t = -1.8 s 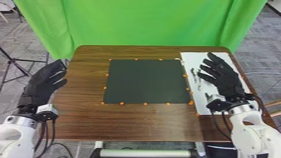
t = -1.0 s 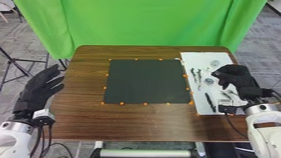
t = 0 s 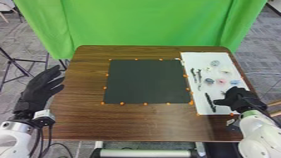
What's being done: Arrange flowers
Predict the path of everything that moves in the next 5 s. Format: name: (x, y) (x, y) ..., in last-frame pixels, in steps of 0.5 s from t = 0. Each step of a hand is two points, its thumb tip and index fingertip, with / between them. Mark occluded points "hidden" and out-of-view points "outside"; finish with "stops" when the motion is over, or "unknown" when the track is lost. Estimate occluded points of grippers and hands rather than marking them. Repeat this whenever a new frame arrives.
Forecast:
single dark green sprig: (210, 102) (210, 102) (210, 102) (211, 102) (203, 93) (179, 78) (143, 92) (133, 92) (126, 93) (124, 93) (123, 94)
left hand: (50, 95)/(63, 86) (51, 95)/(64, 86) (51, 95)/(64, 86) (50, 94)/(63, 85) (44, 93)/(57, 85) (35, 95)/(49, 86) (30, 98)/(44, 89) (35, 98)/(49, 88) (41, 96)/(54, 87) (44, 94)/(58, 86) (45, 93)/(59, 86)
right hand: (213, 102)/(225, 95) (210, 106)/(222, 98) (208, 108)/(216, 101) (207, 108)/(211, 103) (199, 99)/(203, 94) (177, 83)/(181, 78) (143, 98)/(144, 93) (130, 99)/(133, 94) (122, 99)/(125, 95) (120, 98)/(123, 94) (118, 99)/(122, 93)

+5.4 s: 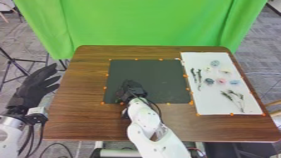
left hand: (46, 93)/(59, 86) (43, 96)/(56, 87) (42, 97)/(55, 89) (41, 99)/(54, 90) (41, 99)/(54, 90) (40, 100)/(54, 91) (41, 99)/(54, 91) (41, 99)/(54, 90) (41, 99)/(54, 90) stops
right hand: (116, 101)/(120, 92) (117, 101)/(118, 80) (115, 102)/(115, 88) (113, 104)/(112, 95) (115, 103)/(115, 94) (116, 102)/(118, 93) (115, 103)/(116, 94) (114, 105)/(114, 95) (113, 104)/(113, 94) (113, 103)/(112, 93) (133, 93)/(135, 83)

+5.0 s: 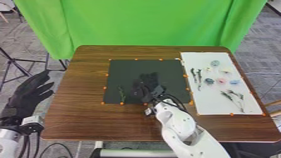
three-branched green sprig: (234, 99) (234, 99) (234, 99) (234, 99) (234, 99) (235, 99) (236, 98) (236, 98) (237, 98) (237, 96) (219, 86)
right hand: (133, 93)/(135, 83) (184, 79)/(192, 70) (225, 85)/(239, 76) (236, 96)/(249, 86) (235, 102)/(249, 92) (236, 105)/(244, 97) (236, 99)/(243, 93) (233, 96)/(244, 89) (232, 104)/(244, 98) (234, 101)/(240, 97) (218, 90)/(224, 86)

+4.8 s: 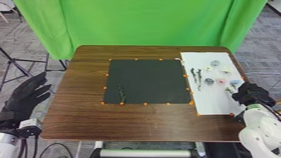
three-branched green sprig: (235, 92) (194, 76) (162, 77) (145, 87) (142, 89) (141, 89) (140, 90) (141, 88) (142, 87) (143, 88) (143, 86)
left hand: (37, 103)/(50, 94) (38, 103)/(51, 94) (40, 103)/(53, 94) (42, 103)/(56, 94) stops
right hand: (232, 96)/(238, 92) (197, 80)/(202, 76) (165, 82)/(169, 77) (146, 93)/(148, 88) (144, 97)/(146, 91) (143, 97)/(146, 91) (143, 96)/(145, 91) (141, 96)/(145, 90) (140, 96)/(144, 89) (139, 98)/(145, 90) (137, 101)/(143, 89)

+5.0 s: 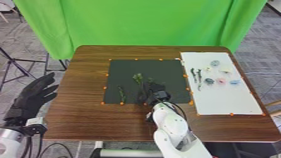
forked dark green sprig: (197, 79) (197, 79) (197, 79) (197, 79) (197, 79) (197, 79) (197, 79) (197, 78) (199, 78) (196, 71) (185, 75)
right hand: (137, 101)/(143, 89) (139, 101)/(144, 88) (140, 101)/(145, 88) (147, 97)/(153, 85) (172, 78)/(188, 68) (191, 76)/(206, 67) (195, 82)/(205, 74) (197, 86)/(202, 80) (197, 85)/(201, 80) (193, 80)/(197, 74) (184, 85)/(188, 79)

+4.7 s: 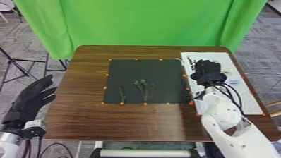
forked dark green sprig: (194, 67) (180, 80) (168, 90) (166, 91) (163, 91) stops
right hand: (191, 77)/(195, 71) (180, 90)/(183, 84) (170, 101)/(172, 95) (165, 102)/(169, 96) (163, 102)/(168, 96) (164, 99)/(168, 92) (162, 97)/(165, 88) (159, 96)/(160, 86) (156, 98)/(158, 88) (158, 97)/(160, 87) (159, 97)/(161, 86)

